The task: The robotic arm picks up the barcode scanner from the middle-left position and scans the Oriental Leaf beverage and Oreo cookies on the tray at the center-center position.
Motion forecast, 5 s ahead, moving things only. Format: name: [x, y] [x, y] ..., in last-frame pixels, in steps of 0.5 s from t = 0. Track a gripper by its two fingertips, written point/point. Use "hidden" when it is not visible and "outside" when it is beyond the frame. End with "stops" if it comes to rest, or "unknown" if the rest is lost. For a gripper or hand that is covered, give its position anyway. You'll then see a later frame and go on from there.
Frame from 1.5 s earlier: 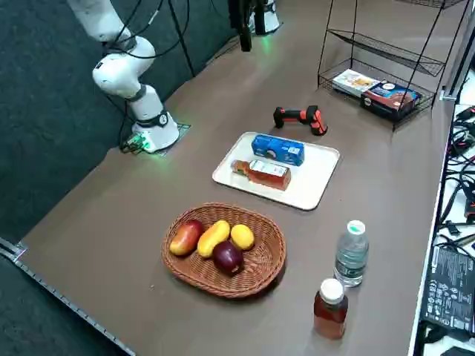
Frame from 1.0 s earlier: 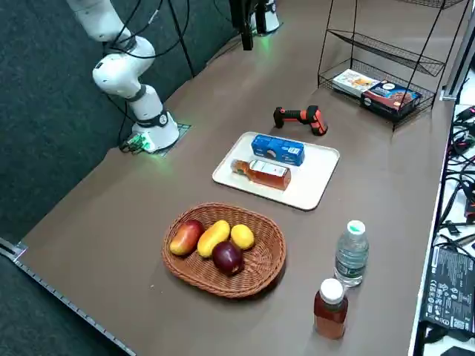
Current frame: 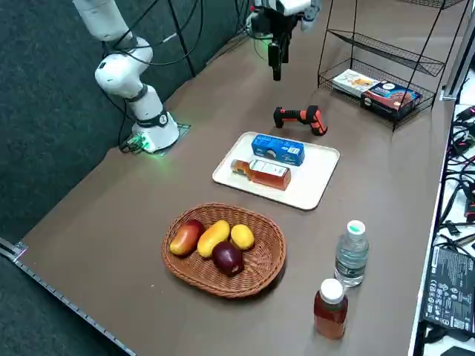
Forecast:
red and black barcode scanner: [301, 119] [301, 119] [301, 119] [301, 119] [301, 119] [301, 119] [301, 116] [299, 106] [293, 105] [283, 112] [276, 118]
gripper: [276, 78]/[284, 61] [290, 92]/[298, 77] [294, 103]/[301, 90] [294, 112]/[301, 99] [296, 119]/[303, 106] [297, 125]/[304, 112] [298, 125]/[301, 118] [299, 114]/[303, 107] [286, 107]/[291, 100] [276, 113]/[281, 106] [270, 127]/[275, 119]

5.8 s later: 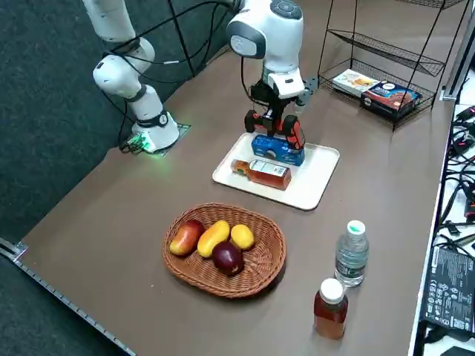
red and black barcode scanner: [276, 128] [271, 123] [267, 134] [264, 145] [267, 145] [285, 123] [299, 106] [300, 112] [301, 117] stops
gripper: [271, 134]/[276, 126] [267, 131]/[272, 123] [251, 147]/[256, 138] [252, 160]/[257, 151] [264, 150]/[268, 141] [288, 111]/[291, 103] [296, 115]/[299, 108] [297, 124]/[300, 117] [298, 127]/[301, 120] [298, 128]/[303, 118] [303, 113]/[312, 97]

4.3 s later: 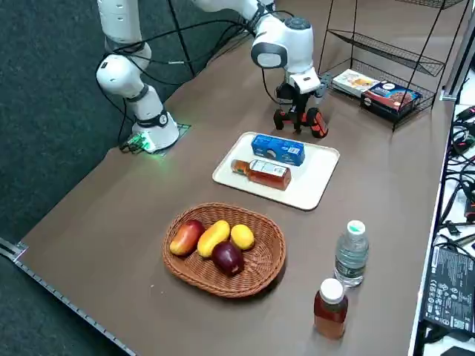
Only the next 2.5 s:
gripper: [298, 127]/[301, 120] [302, 121]/[310, 105] [298, 95]/[310, 78] [282, 71]/[296, 52] [271, 73]/[284, 54] [270, 77]/[283, 59]

